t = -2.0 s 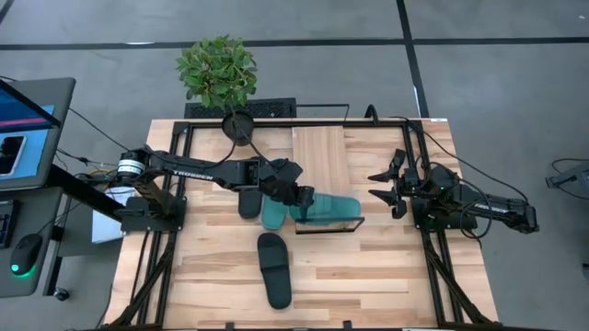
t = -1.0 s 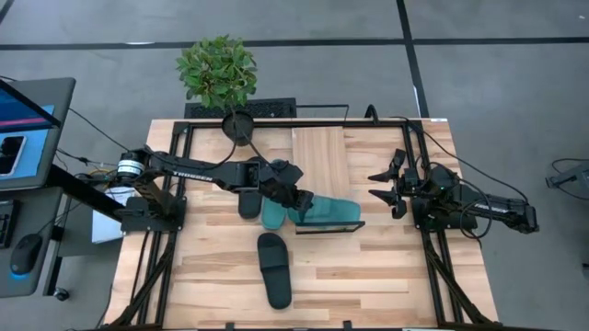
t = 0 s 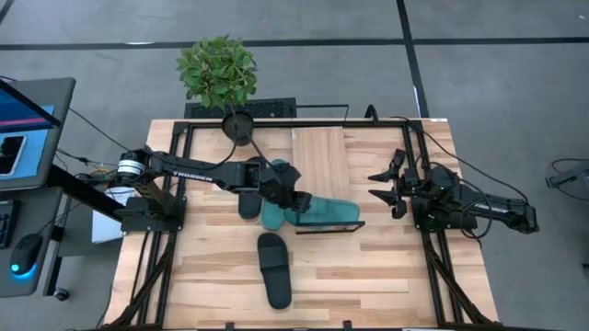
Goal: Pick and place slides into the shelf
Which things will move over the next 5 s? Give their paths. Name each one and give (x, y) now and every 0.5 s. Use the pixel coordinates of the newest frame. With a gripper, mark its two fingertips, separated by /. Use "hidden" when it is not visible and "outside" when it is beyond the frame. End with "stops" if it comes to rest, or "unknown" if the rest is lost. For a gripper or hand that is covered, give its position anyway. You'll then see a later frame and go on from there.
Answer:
robot's left gripper: (306, 206)/(310, 208) (303, 206)/(308, 207) (298, 204)/(303, 205) (295, 203)/(300, 205) (290, 204)/(295, 206) (273, 190)/(278, 193) (260, 169)/(263, 175) (255, 182)/(254, 189) (259, 195)/(257, 201) (273, 154)/(272, 160) (277, 141)/(276, 147)

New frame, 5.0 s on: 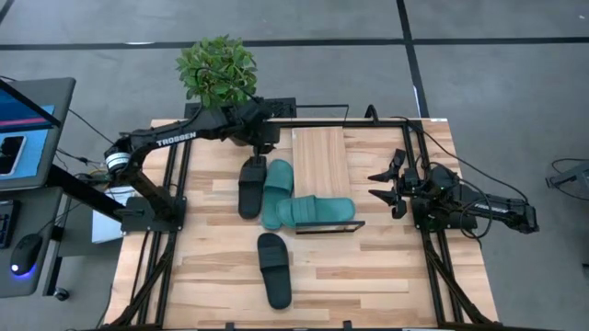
robot's left gripper: (277, 142)/(277, 148) (281, 147)/(280, 153) (282, 146)/(281, 152) (280, 150)/(279, 156) (280, 159)/(280, 165) (280, 165)/(280, 170) (271, 170)/(270, 176) (269, 185)/(268, 191) (275, 185)/(273, 191) (275, 182)/(274, 188) (276, 180)/(275, 186)

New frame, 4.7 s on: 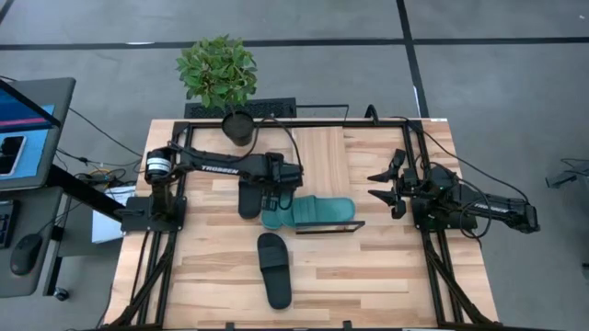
teal slide sandal: (277, 194) (275, 194) (274, 194) (271, 191) (263, 193) (254, 199) (259, 179) (278, 174) (280, 169) (282, 165) (283, 163)
robot's left gripper: (276, 181)/(275, 187) (276, 180)/(275, 186) (269, 179)/(269, 179) (267, 177)/(267, 177) (260, 174)/(260, 174) (251, 184)/(251, 184) (250, 163)/(250, 163) (268, 155)/(268, 155) (268, 144)/(268, 144) stops
robot's right gripper: (368, 190)/(367, 179) (368, 190)/(367, 179) (368, 190)/(367, 179) (368, 190)/(367, 179) (368, 190)/(367, 179) (368, 190)/(367, 179) (368, 190)/(367, 179) (368, 190)/(367, 179) (368, 190)/(367, 179) (368, 190)/(368, 177) (387, 172)/(380, 166)

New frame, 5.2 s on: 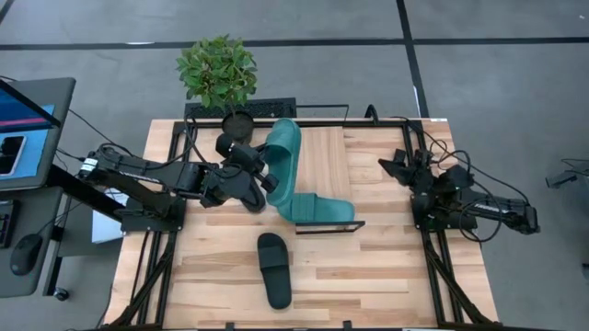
teal slide sandal: (283, 164) (283, 163) (292, 149) (307, 139) (312, 128) (311, 123) (314, 128) (316, 138) (317, 140) (314, 139) (311, 141)
robot's left gripper: (269, 144)/(269, 144) (269, 142)/(269, 142) (281, 132)/(281, 132) (294, 125)/(294, 125) (298, 113)/(298, 113) (294, 107)/(294, 107) (299, 110)/(299, 110) (305, 121)/(305, 121) (306, 126)/(306, 126) stops
robot's right gripper: (385, 164)/(379, 160) (383, 173)/(379, 166) (363, 176)/(362, 168) (358, 181)/(355, 172) (352, 186)/(349, 178) (352, 184)/(350, 177) (338, 183)/(337, 178) (321, 175)/(322, 171) (318, 168)/(320, 166) (316, 161)/(318, 159) (307, 164)/(308, 163)

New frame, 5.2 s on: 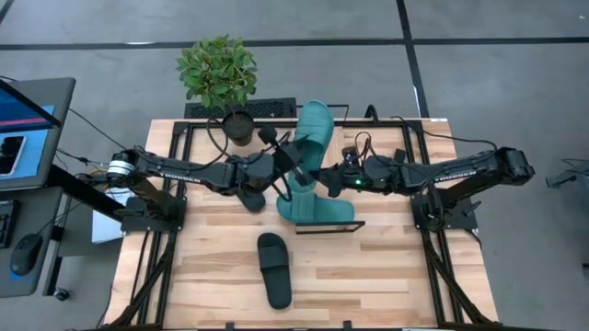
teal slide sandal: (310, 145) (330, 155) (351, 162) (355, 162) (344, 177) (330, 171) (327, 177) (325, 181) (323, 184) (323, 179) (322, 175)
robot's left gripper: (310, 140)/(311, 140) (317, 154)/(319, 157) (314, 172)/(316, 176) (310, 178)/(311, 182) (303, 182)/(304, 185) (299, 186)/(300, 189) (298, 193)/(299, 196) stops
robot's right gripper: (309, 170)/(310, 169) (341, 174)/(342, 172) (369, 183)/(370, 181) (380, 172)/(380, 169) (368, 179)/(367, 176) (353, 171)/(352, 169) (348, 175)/(347, 174) (345, 182)/(344, 180) (342, 181)/(340, 176) (339, 179)/(337, 173) (337, 172)/(335, 166)

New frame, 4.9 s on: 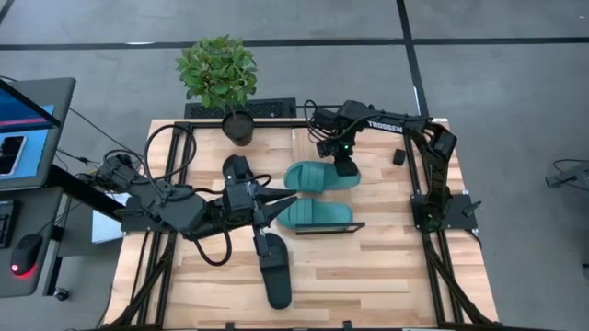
teal slide sandal: (322, 176) (321, 173) (322, 172) (322, 174) (322, 176) (322, 179) (321, 185) stops
robot's left gripper: (298, 193)/(299, 196) (298, 193)/(299, 197) (298, 194)/(299, 197) (298, 194)/(299, 197) (298, 194)/(299, 197) (298, 194)/(299, 198) (298, 194)/(299, 198) (298, 194)/(299, 198) (298, 194)/(299, 198) (277, 182)/(278, 185) (254, 189)/(256, 192)
robot's right gripper: (337, 173)/(336, 167) (337, 171)/(335, 163) (335, 169)/(333, 156) (332, 157)/(331, 152) (324, 152)/(324, 152) (319, 164)/(319, 164) (318, 171)/(318, 171) (318, 175)/(318, 175) (314, 156)/(314, 156) (339, 92)/(339, 92) (386, 108)/(386, 108)

